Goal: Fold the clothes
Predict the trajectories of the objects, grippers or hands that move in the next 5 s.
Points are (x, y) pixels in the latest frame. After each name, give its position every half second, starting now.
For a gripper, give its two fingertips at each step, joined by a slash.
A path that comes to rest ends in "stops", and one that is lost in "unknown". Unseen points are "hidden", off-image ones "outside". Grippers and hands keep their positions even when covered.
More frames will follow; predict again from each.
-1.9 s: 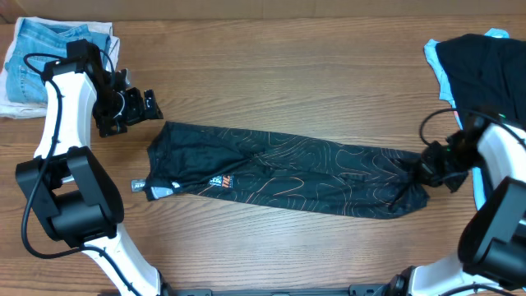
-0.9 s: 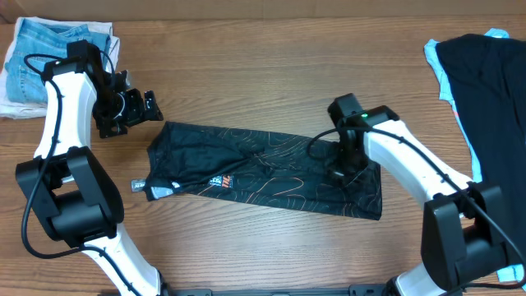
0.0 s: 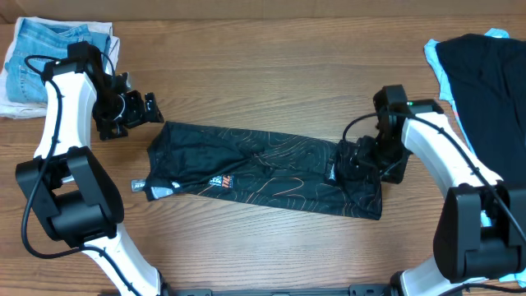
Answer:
black patterned shirt: (263, 170) (263, 170) (263, 170) (263, 170) (263, 170) (263, 170) (263, 170) (273, 170) (276, 169) (269, 168) (263, 168)
robot's right gripper: (353, 170)/(379, 180) (357, 188)/(358, 188) (332, 198)/(347, 205) (350, 171)/(372, 182) (372, 155)/(397, 171) (360, 169)/(380, 182) (366, 180)/(366, 180) (378, 179)/(379, 179) (383, 177)/(383, 177) (359, 164)/(359, 164) (328, 171)/(328, 171)

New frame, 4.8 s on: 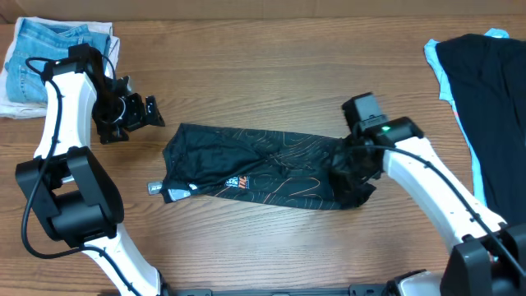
robot's right gripper: (342, 168)/(342, 168) (305, 180)/(315, 182) (320, 158)/(351, 164) (338, 176)/(338, 176) (301, 206)/(301, 206) (320, 153)/(321, 154) (308, 143)/(308, 143) (328, 133)/(329, 133) (315, 141)/(315, 141) (303, 157)/(303, 157) (304, 141)/(304, 141)

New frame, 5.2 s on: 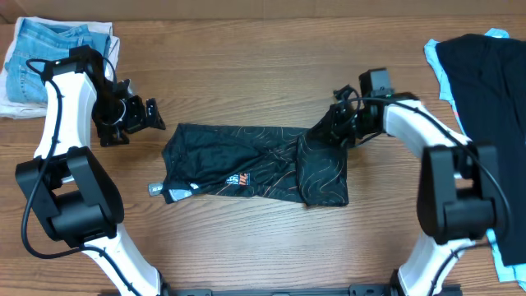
black patterned shirt: (255, 164) (255, 164) (255, 165) (257, 165) (257, 165) (257, 165) (257, 165) (261, 165) (285, 164) (297, 163) (287, 164)
robot's right gripper: (309, 135)/(310, 135) (315, 173)/(317, 175) (313, 196)/(313, 196) (337, 163)/(351, 172) (354, 153)/(380, 167) (339, 170)/(356, 180) (340, 176)/(347, 181) (345, 177)/(345, 177) (372, 171)/(372, 171) (365, 158)/(365, 158) (332, 159)/(332, 159)

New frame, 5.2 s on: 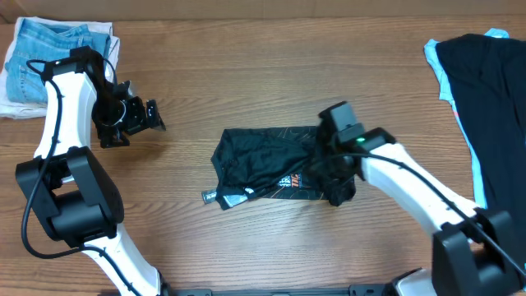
robot's right gripper: (317, 166)/(317, 166) (310, 148)/(339, 155) (335, 151)/(335, 151) (325, 195)/(325, 195) (316, 168)/(317, 168) (303, 140)/(304, 141) (306, 134)/(307, 135) (304, 146)/(306, 148) (306, 198)/(306, 199) (307, 190)/(308, 191) (305, 152)/(310, 156)

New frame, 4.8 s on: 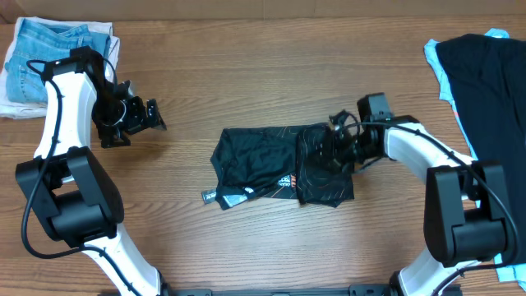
robot's left gripper: (131, 144)/(165, 128) (131, 143)/(164, 127) (131, 143)/(165, 127) (131, 143)/(165, 127) (131, 143)/(165, 127) (131, 144)/(165, 128) (169, 147)/(197, 135) (203, 164)/(227, 153) (209, 171)/(239, 155) (213, 178)/(244, 160) (227, 175)/(255, 159)
robot's right gripper: (304, 160)/(308, 163) (307, 140)/(313, 143) (305, 137)/(307, 138) (313, 129)/(320, 132) (315, 191)/(318, 193) (323, 196)/(324, 196) (318, 127)/(351, 144) (322, 126)/(357, 143) (322, 126)/(357, 143) (323, 127)/(359, 143) (324, 131)/(360, 147)

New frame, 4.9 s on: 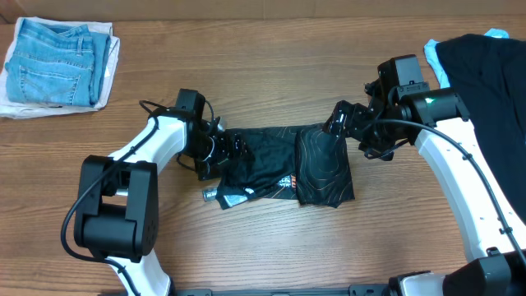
black patterned shirt: (284, 164) (288, 165) (283, 166) (228, 167) (209, 165) (211, 164) (223, 165) (229, 166) (233, 166) (237, 167) (241, 169)
robot's left gripper: (225, 175)/(253, 159) (238, 172)/(250, 166) (239, 171)/(239, 171) (180, 172)/(180, 172) (152, 155)/(152, 155) (188, 148)/(188, 148) (217, 153)/(217, 153) (227, 158)/(227, 158) (233, 157)/(234, 157) (242, 156)/(245, 156) (252, 158)/(268, 159)
robot's right gripper: (324, 130)/(360, 147) (324, 131)/(360, 147) (324, 132)/(360, 148) (326, 132)/(362, 148) (328, 132)/(365, 147) (330, 132)/(368, 147) (335, 130)/(373, 145) (351, 125)/(390, 141) (354, 122)/(392, 139) stops

